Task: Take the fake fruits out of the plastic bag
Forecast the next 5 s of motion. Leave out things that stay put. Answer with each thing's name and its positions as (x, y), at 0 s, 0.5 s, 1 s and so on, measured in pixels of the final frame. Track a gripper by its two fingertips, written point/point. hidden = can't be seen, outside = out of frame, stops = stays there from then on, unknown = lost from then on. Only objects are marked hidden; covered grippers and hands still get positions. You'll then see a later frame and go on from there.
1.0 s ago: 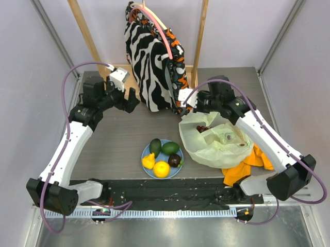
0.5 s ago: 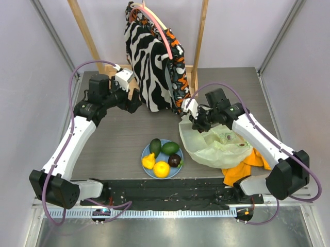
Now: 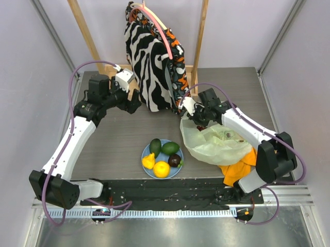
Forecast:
bunch of dark red grapes: (202, 129) hidden (207, 120) hidden (205, 99) (208, 107) (209, 113) (209, 109) (213, 99) (216, 93) (207, 119)
pale green plastic bag: (215, 141) (214, 141) (218, 139) (224, 139) (217, 111) (213, 116) (213, 129) (214, 129) (215, 125) (215, 121) (214, 117)
robot's left gripper: (128, 94)/(141, 103) (129, 95)/(142, 104) (129, 96)/(142, 104) (130, 96)/(143, 105) (141, 99)/(154, 109) (167, 106)/(177, 111) (190, 115)/(198, 115) (190, 122)/(190, 122) (195, 110)/(196, 110) (184, 94)/(197, 104) (118, 61)/(138, 75)
robot's right gripper: (196, 124)/(196, 123) (196, 135)/(199, 128) (200, 126)/(201, 125) (209, 121)/(210, 120) (214, 89)/(215, 88) (204, 105)/(205, 104) (209, 107)/(209, 106) (222, 103)/(223, 102) (228, 77)/(229, 76) (217, 81)/(218, 79) (202, 99)/(203, 98)

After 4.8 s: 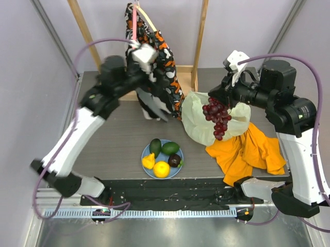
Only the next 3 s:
bunch of dark red grapes: (217, 117) (194, 120) (174, 126) (166, 142) (161, 138) (162, 147) (162, 155)
pale green plastic bag: (214, 117) (215, 116) (216, 115) (216, 114) (216, 114) (216, 111) (216, 110)
robot's left gripper: (154, 68)/(170, 82) (104, 76)/(124, 86) (84, 90)/(105, 94) (85, 95)/(105, 98) (88, 95)/(108, 98) (91, 95)/(110, 98) (94, 97)/(111, 99)
robot's right gripper: (209, 92)/(210, 91) (192, 103)/(193, 102) (170, 116)/(170, 115) (158, 134)/(158, 133) (153, 127)/(153, 125) (156, 142)/(156, 141) (156, 162)/(155, 147)

